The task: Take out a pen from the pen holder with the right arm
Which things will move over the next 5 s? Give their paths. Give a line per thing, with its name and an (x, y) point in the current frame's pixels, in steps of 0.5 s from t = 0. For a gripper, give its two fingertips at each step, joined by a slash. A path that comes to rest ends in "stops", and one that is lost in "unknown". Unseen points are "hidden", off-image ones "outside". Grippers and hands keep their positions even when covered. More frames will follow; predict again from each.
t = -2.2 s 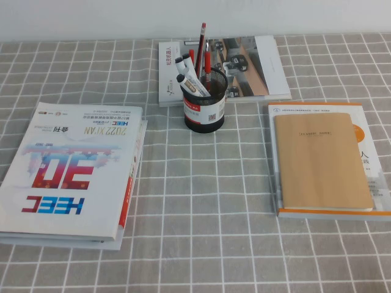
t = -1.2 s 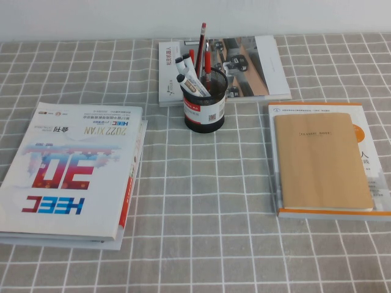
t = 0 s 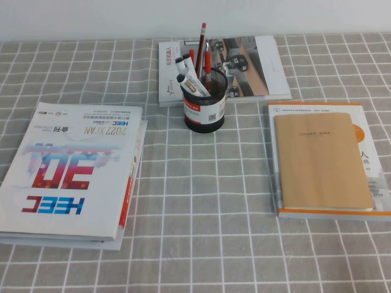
black robot gripper: outside outside outside outside (249, 167)/(248, 130) (207, 142)/(207, 110) (196, 83)/(203, 59) (181, 42)/(188, 21) (175, 39)/(182, 19) (172, 43)/(178, 25) (172, 45)/(177, 27)

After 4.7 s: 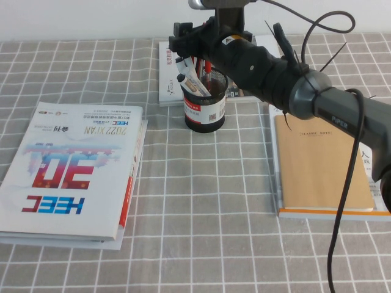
dark red pencil: (199, 70) (199, 70) (200, 70) (197, 70) (193, 69) (187, 63) (188, 51) (192, 23) (205, 67) (236, 128) (250, 154)
black robot gripper: (172, 45)/(177, 27) (172, 45)/(177, 27) (172, 47)/(178, 31) (172, 48)/(182, 33) (172, 47)/(184, 34) (168, 43)/(181, 28) (169, 24)/(181, 13) outside (181, 32)/(191, 18) (218, 90)/(226, 85) (239, 117)/(247, 115)

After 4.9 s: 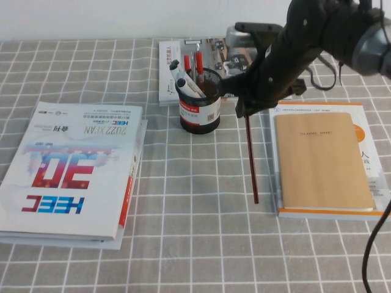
dark red pencil: (250, 151) (248, 169) (243, 177) stops
black robot gripper: (240, 114)/(248, 112) (237, 132)/(244, 130) (229, 138)/(250, 137) (238, 92)/(264, 110) outside outside (382, 239)/(381, 228) outside outside outside outside

